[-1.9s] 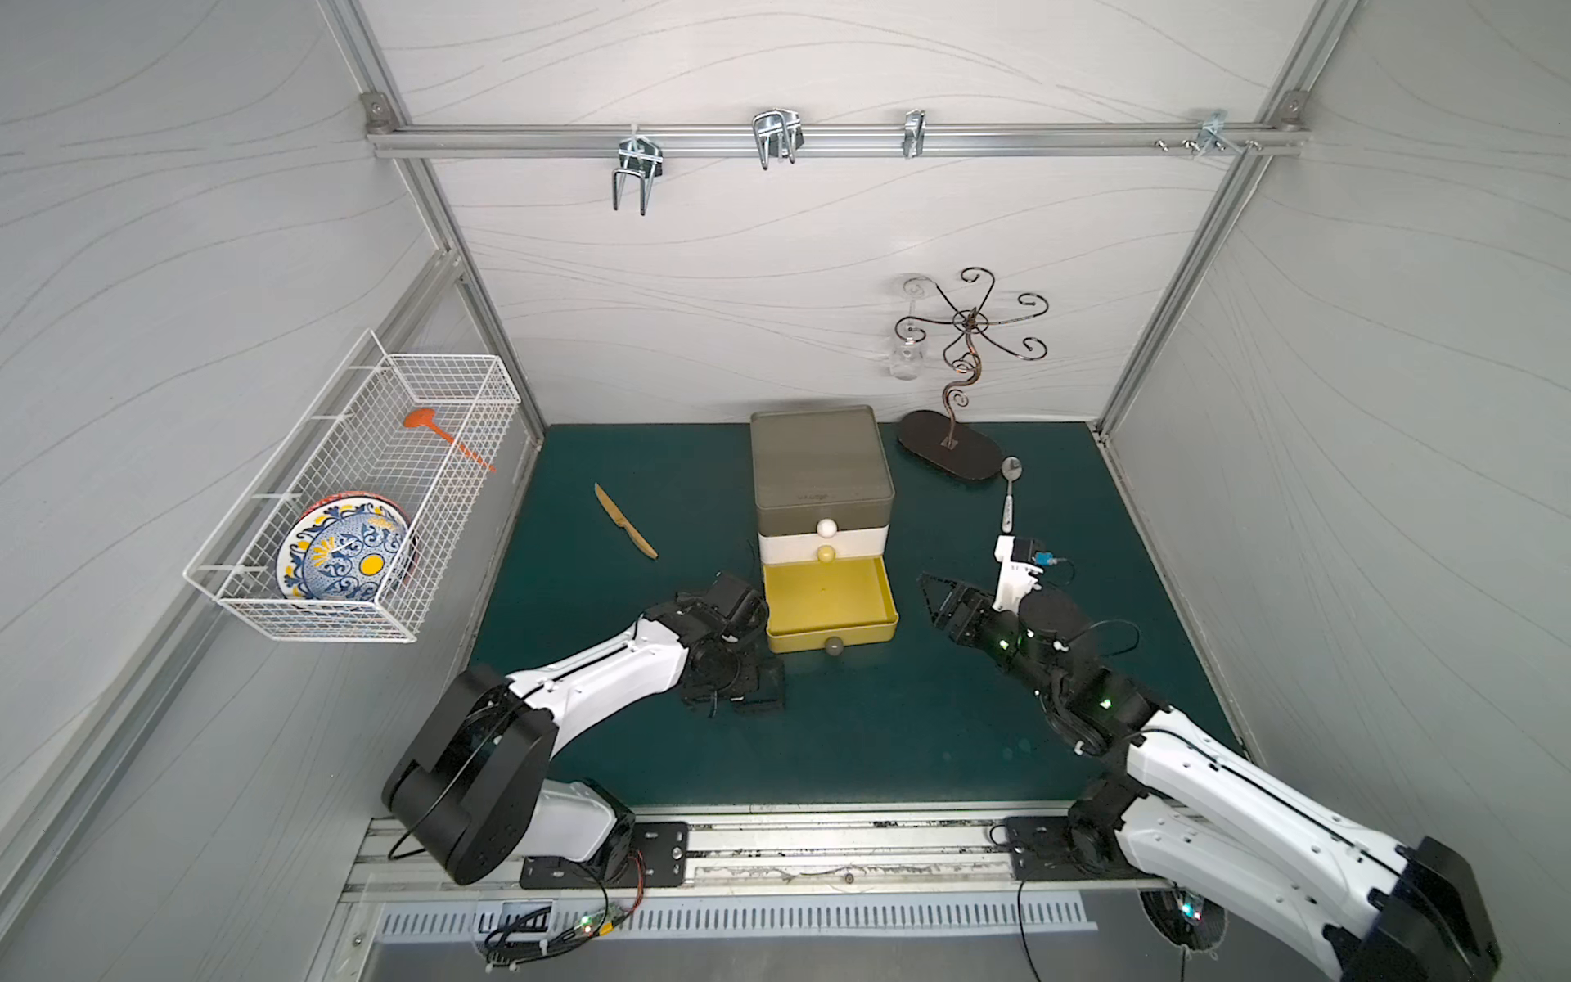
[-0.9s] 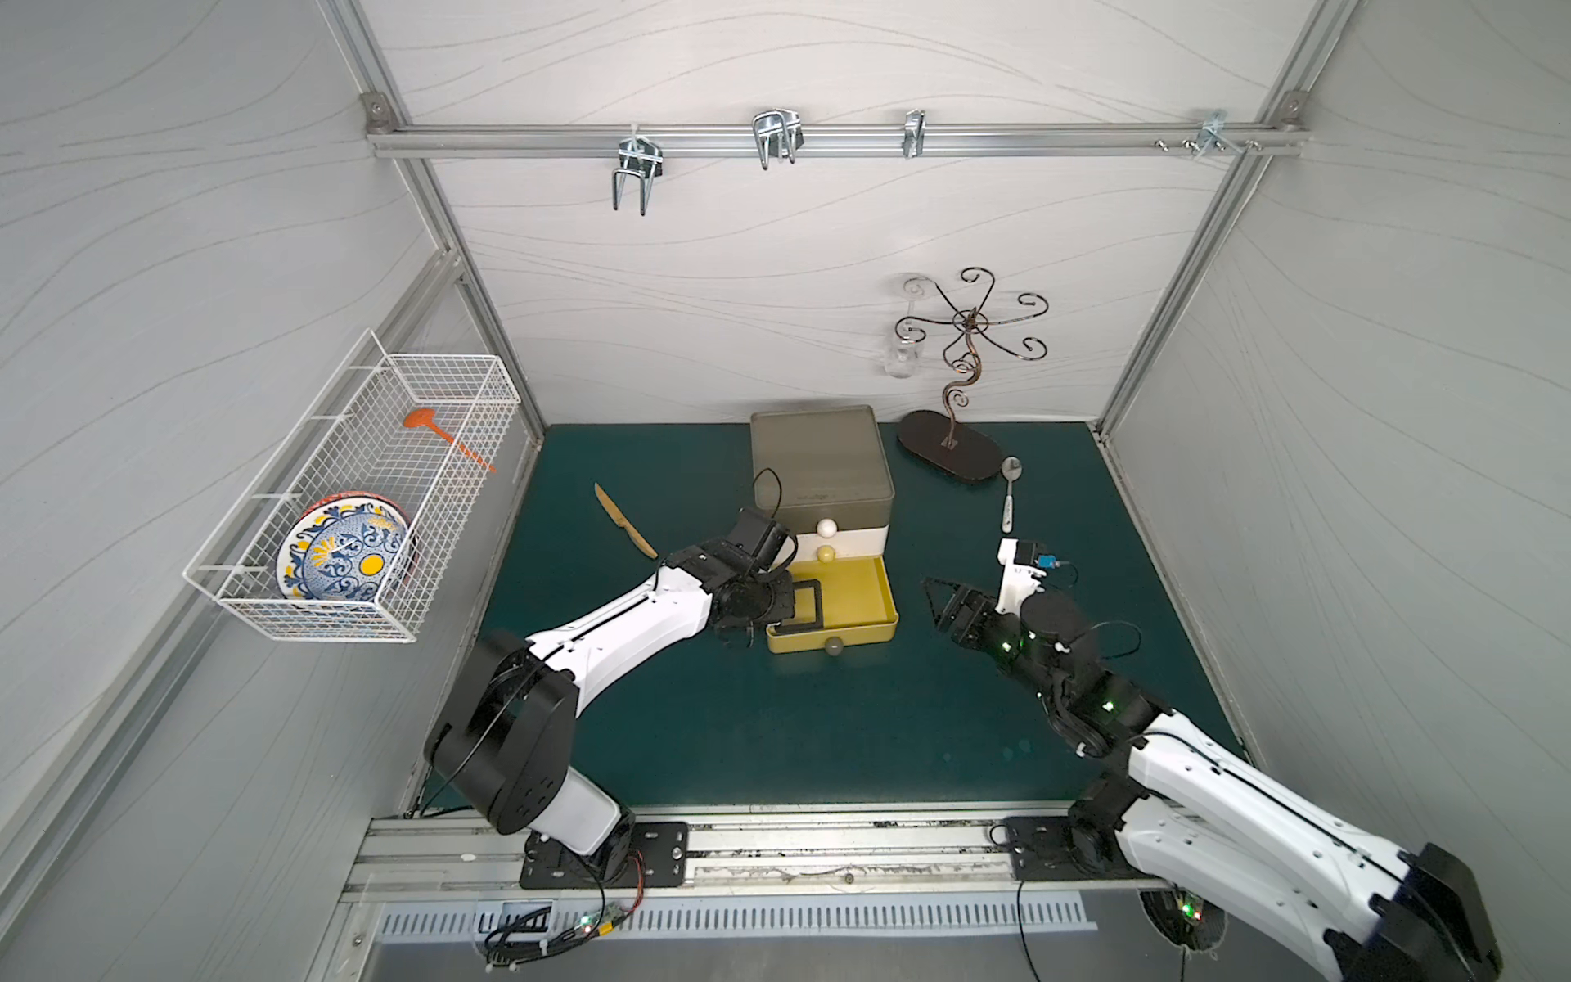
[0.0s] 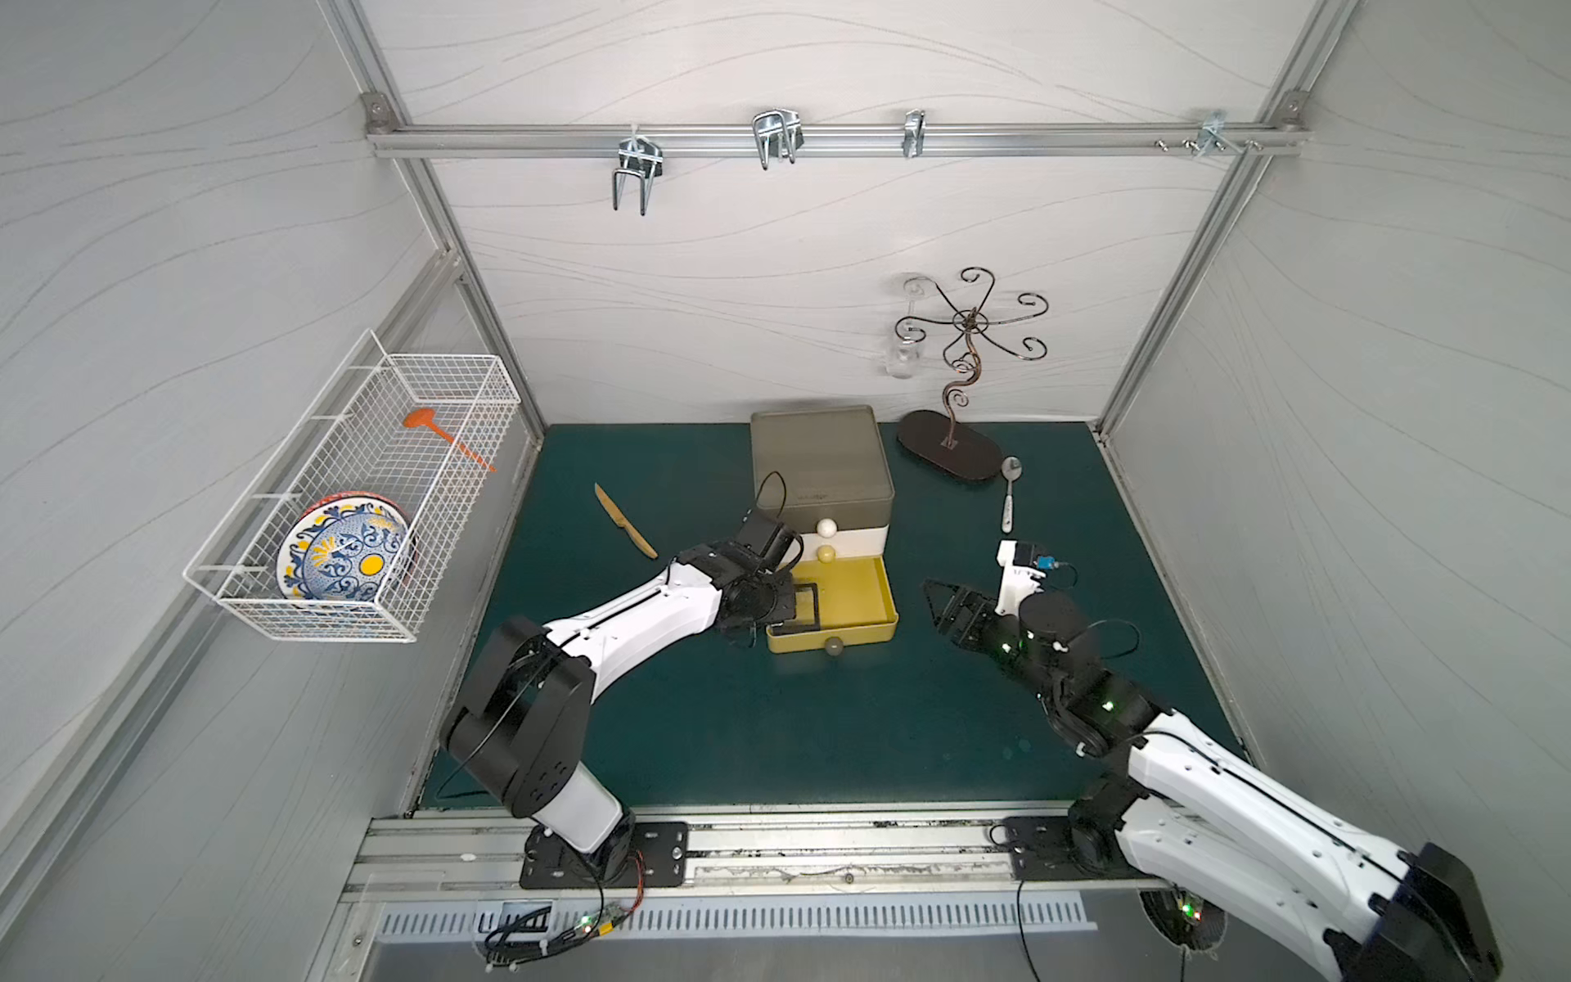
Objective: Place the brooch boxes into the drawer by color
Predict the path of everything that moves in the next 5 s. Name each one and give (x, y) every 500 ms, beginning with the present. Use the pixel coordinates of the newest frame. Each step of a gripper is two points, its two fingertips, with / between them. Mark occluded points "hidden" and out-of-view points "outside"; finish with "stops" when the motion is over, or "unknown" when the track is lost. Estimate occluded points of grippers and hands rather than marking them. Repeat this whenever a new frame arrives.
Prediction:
black square brooch box: hidden hidden (695, 609) (695, 609) (687, 605) (689, 596) (736, 593) (781, 596) (794, 602) stops
left gripper: (793, 619)/(795, 597) (733, 617)/(743, 595) (673, 616)/(690, 594) (677, 623)/(694, 600) (678, 618)/(691, 600) (679, 610)/(692, 593) (726, 609)/(733, 589) (771, 611)/(773, 590) (787, 615)/(789, 594) (784, 617)/(786, 594) (753, 620)/(760, 596)

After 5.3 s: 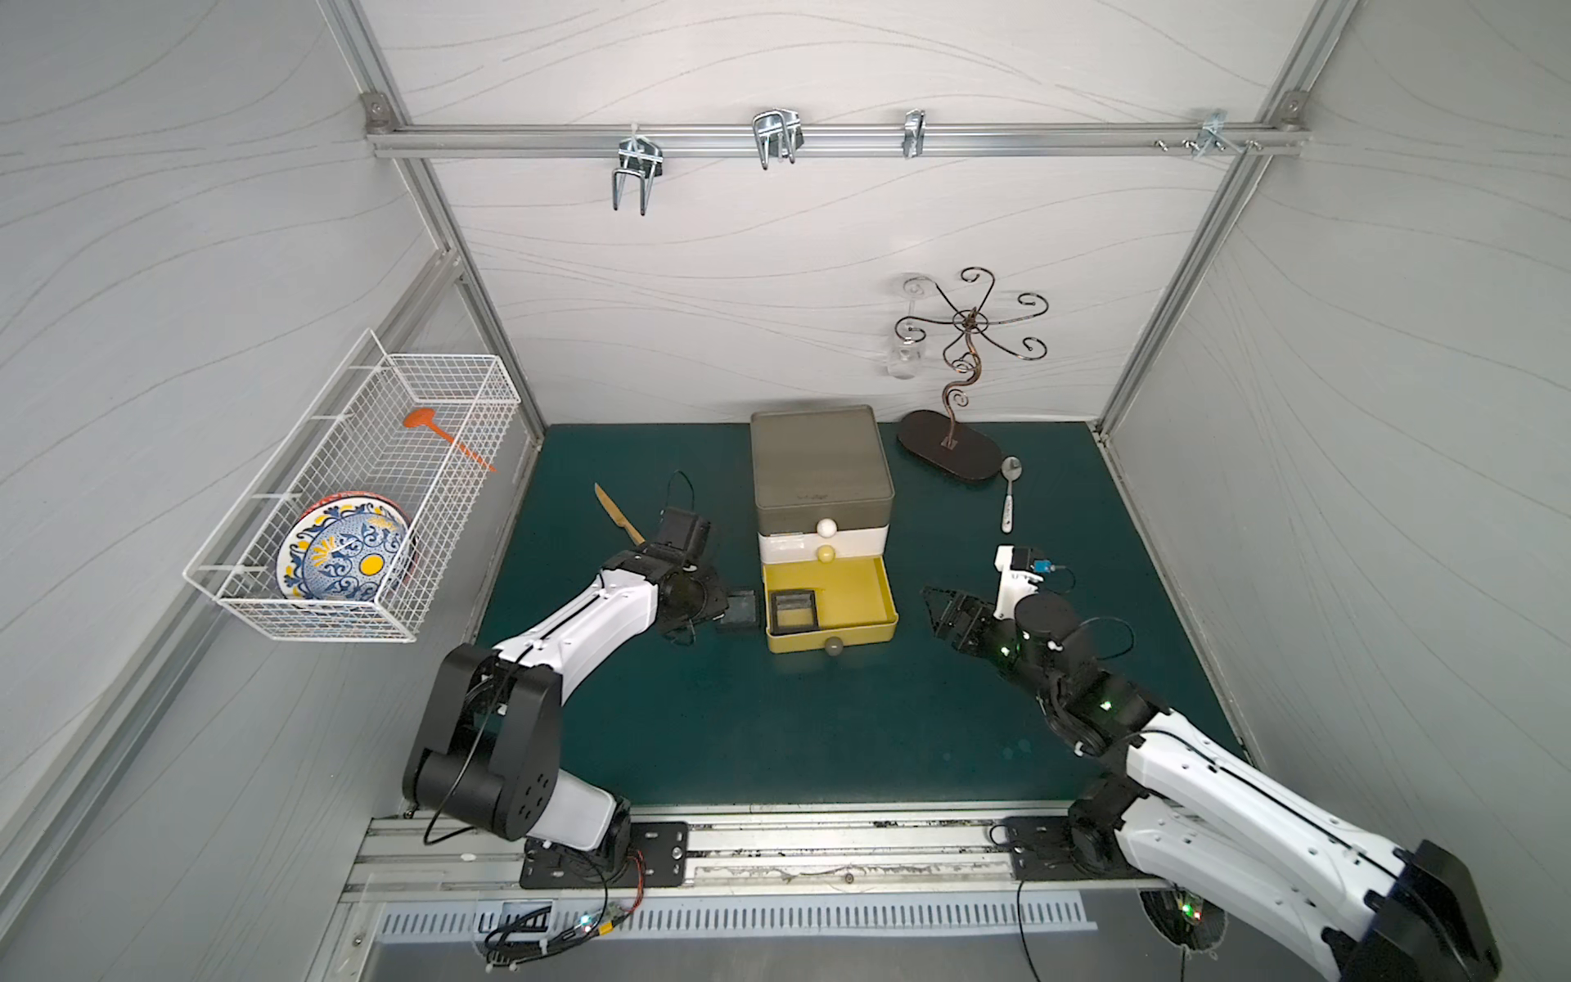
black square brooch box: (795, 619) (795, 619) (795, 619) (795, 619) (795, 619) (795, 619) (795, 619) (797, 616) (799, 613) (794, 594) (793, 585)
black square brooch box: (736, 609) (736, 609) (729, 599) (789, 594) (822, 598) (830, 604) (839, 611) (843, 610) (846, 604) (840, 586) (837, 575)
left gripper: (714, 621)/(729, 599) (721, 623)/(736, 599) (722, 614)/(731, 594) (778, 608)/(782, 589) (811, 609)/(814, 589) (818, 610)/(822, 588) (825, 611)/(829, 587) (796, 613)/(800, 584) (745, 615)/(748, 579) (724, 616)/(727, 577) (722, 618)/(724, 579)
right gripper: (930, 626)/(945, 597) (932, 626)/(947, 597) (930, 626)/(945, 597) (932, 626)/(947, 597) (933, 629)/(948, 599) (934, 634)/(949, 604) (935, 639)/(950, 609) (912, 641)/(924, 615) (874, 641)/(881, 621) (848, 619)/(853, 604) (865, 614)/(870, 599)

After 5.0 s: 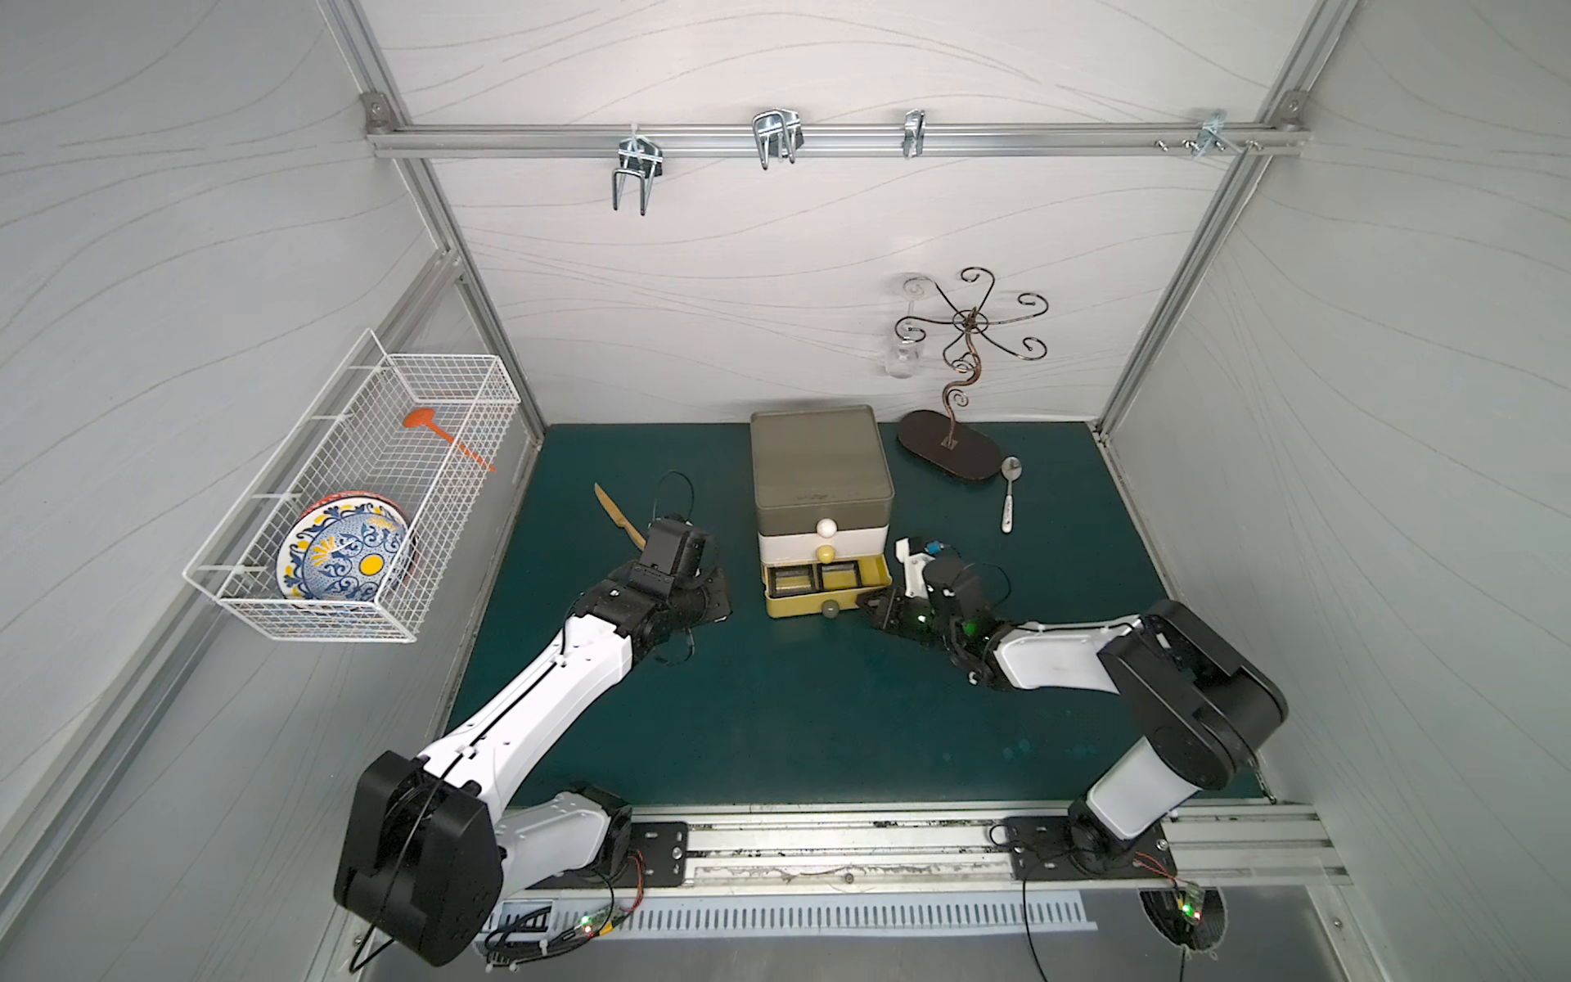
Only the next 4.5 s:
left gripper: (722, 619)/(724, 579) (722, 619)/(724, 579) (721, 618)/(724, 579) (719, 616)/(722, 579) (712, 616)/(714, 579) (663, 616)/(674, 582) (535, 638)/(559, 623) (565, 596)/(654, 582) stops
right gripper: (867, 614)/(871, 599) (896, 611)/(901, 597) (869, 593)/(877, 580) (862, 587)/(869, 574) (857, 582)/(864, 572) (893, 594)/(901, 578) (994, 554)/(1006, 525) (1022, 578)/(1031, 551) (991, 596)/(996, 571) (982, 587)/(987, 562)

